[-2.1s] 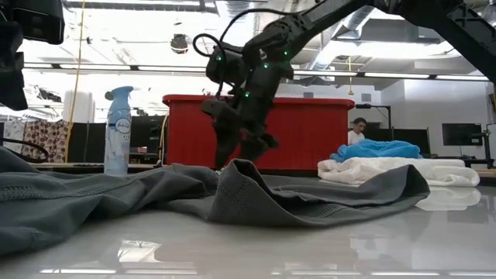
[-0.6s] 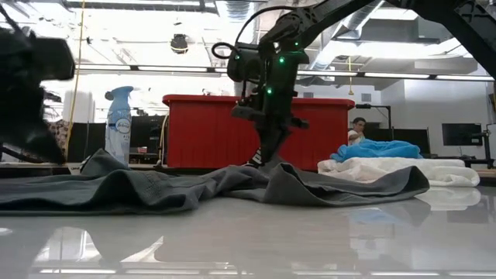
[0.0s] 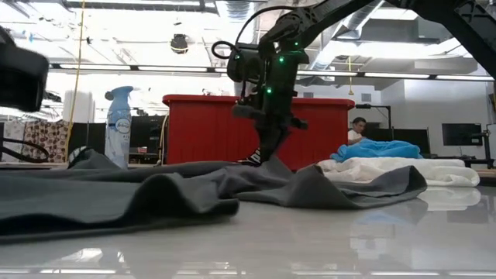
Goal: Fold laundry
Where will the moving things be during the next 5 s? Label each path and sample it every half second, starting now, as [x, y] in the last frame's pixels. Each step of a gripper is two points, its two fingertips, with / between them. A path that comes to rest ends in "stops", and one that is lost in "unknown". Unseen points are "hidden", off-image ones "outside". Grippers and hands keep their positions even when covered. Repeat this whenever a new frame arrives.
robot's left gripper: outside outside [104, 95]/[104, 95] [131, 124]/[131, 124] [99, 172]/[99, 172] [109, 168]/[109, 168] [100, 129]/[100, 129] [77, 166]/[77, 166] [79, 190]/[79, 190] [83, 187]/[83, 187] [120, 143]/[120, 143]
robot's right gripper: [267, 162]/[268, 162] [267, 162]/[268, 162] [268, 162]/[269, 162] [267, 162]/[268, 162] [266, 162]/[267, 162] [256, 154]/[256, 154] [254, 150]/[255, 150] [254, 150]/[255, 150] [255, 150]/[256, 150] [255, 150]/[256, 150] [246, 147]/[247, 148]

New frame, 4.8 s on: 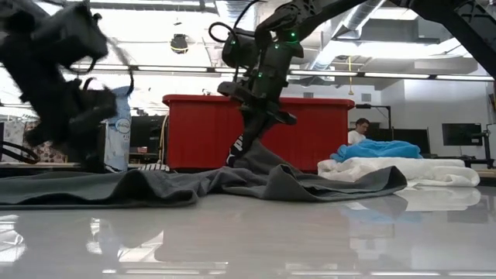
gray boxer briefs: [190, 184] [190, 184] [193, 184] [197, 185] [201, 186] [203, 186] [205, 188] [213, 192] [226, 197] stops
robot's left gripper: [103, 171]/[103, 171] [168, 100]/[168, 100] [194, 162]/[194, 162] [225, 193]/[225, 193] [252, 146]/[252, 146] [137, 133]/[137, 133] [94, 197]/[94, 197] [192, 200]/[192, 200] [164, 93]/[164, 93] [112, 177]/[112, 177] [86, 195]/[86, 195]
robot's right gripper: [246, 148]/[247, 148] [245, 147]/[246, 148] [246, 148]/[247, 148] [254, 150]/[255, 150] [258, 151]/[259, 151] [256, 151]/[257, 151] [255, 150]/[256, 151] [255, 150]/[256, 150] [252, 149]/[253, 149] [256, 151]/[260, 152] [256, 142]/[274, 148]

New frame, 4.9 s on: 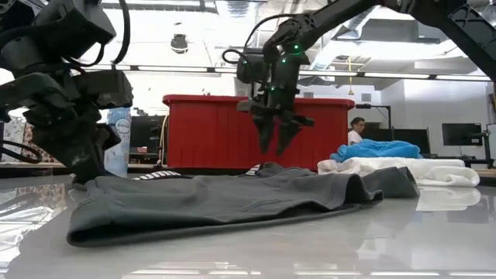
gray boxer briefs: [228, 198] [229, 198] [229, 199] [235, 208] [269, 201] [283, 195] [287, 198] [283, 205] stops
robot's left gripper: [88, 194]/[88, 194] [85, 194]/[85, 194] [70, 196]/[70, 196] [46, 177]/[46, 177] [142, 77]/[142, 77] [143, 122]/[143, 122] [137, 139]/[137, 139] [172, 116]/[172, 116] [223, 97]/[224, 91] [224, 125]/[222, 120] [232, 170]/[228, 167]
robot's right gripper: [261, 152]/[277, 154] [267, 111]/[283, 119] [319, 159]/[321, 159] [390, 210]/[391, 210] [393, 188]/[394, 188] [358, 123]/[359, 124] outside outside outside outside outside

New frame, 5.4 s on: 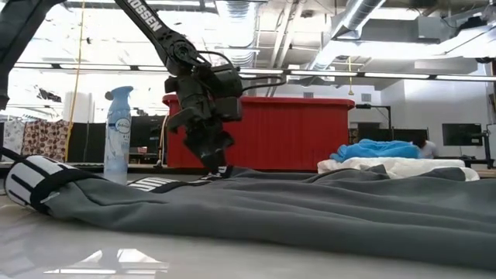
gray boxer briefs: [281, 206] [275, 206] [263, 205] [252, 205] [248, 204] stops
robot's left gripper: [224, 176]/[217, 174] [213, 183]/[212, 183] [182, 186]/[182, 186] [164, 186]/[164, 186] [167, 182]/[167, 182] [169, 182]/[169, 182] [171, 182]/[171, 182] stops
robot's right gripper: outside [404, 77]/[422, 76] [338, 96]/[351, 95] [319, 135]/[330, 135] [329, 180]/[339, 179] [349, 179]/[357, 176] [306, 139]/[309, 140] [301, 129]/[300, 133] [319, 160]/[315, 161] [322, 177]/[316, 172] [326, 181]/[324, 177]

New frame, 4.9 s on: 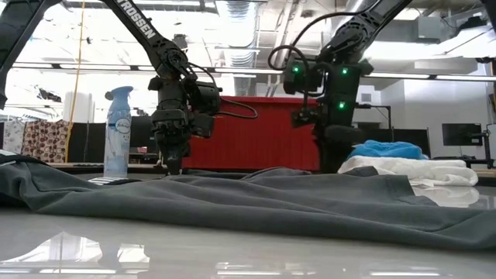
gray boxer briefs: [248, 202] [248, 202] [248, 202] [248, 202] [249, 202] [251, 200] [254, 195] [257, 190] [259, 183] [258, 171] [258, 163]
robot's left gripper: [174, 180]/[174, 180] [174, 180]/[174, 180] [174, 180]/[174, 180] [175, 180]/[174, 180] [179, 180]/[179, 180] [180, 180]/[180, 180] [182, 180]/[182, 180] [192, 167]/[192, 167] [192, 146]/[192, 146] [187, 129]/[187, 129] [178, 102]/[178, 102]
robot's right gripper: [327, 181]/[323, 177] [325, 180]/[324, 178] [323, 172]/[322, 175] [316, 161]/[315, 163] [318, 162]/[316, 166] [329, 182]/[327, 183] [329, 181]/[329, 181] [323, 167]/[323, 167] [321, 146]/[321, 146] [320, 101]/[320, 102] [311, 85]/[311, 85]

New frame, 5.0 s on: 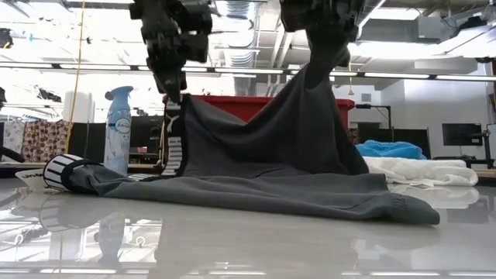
gray boxer briefs: [258, 163] [256, 157] [253, 153] [253, 153] [254, 154] [255, 158] [253, 173] [250, 188] stops
robot's left gripper: [178, 102]/[178, 102] [166, 89]/[166, 89] [146, 82]/[146, 82] [118, 88]/[117, 88] [120, 87]/[120, 87] [106, 80]/[98, 74] [111, 88]/[91, 71] [133, 100]/[123, 80] [102, 49]/[94, 26] [127, 28]/[129, 12] [145, 12]/[145, 12]
robot's right gripper: [311, 85]/[311, 85] [327, 69]/[327, 69] [334, 72]/[334, 72] [351, 80]/[351, 81] [354, 72]/[353, 77] [365, 54]/[363, 63] [385, 28]/[373, 63] [288, 82]/[296, 100] [263, 112]/[263, 123] [230, 119]/[221, 125] [191, 100]/[191, 100]

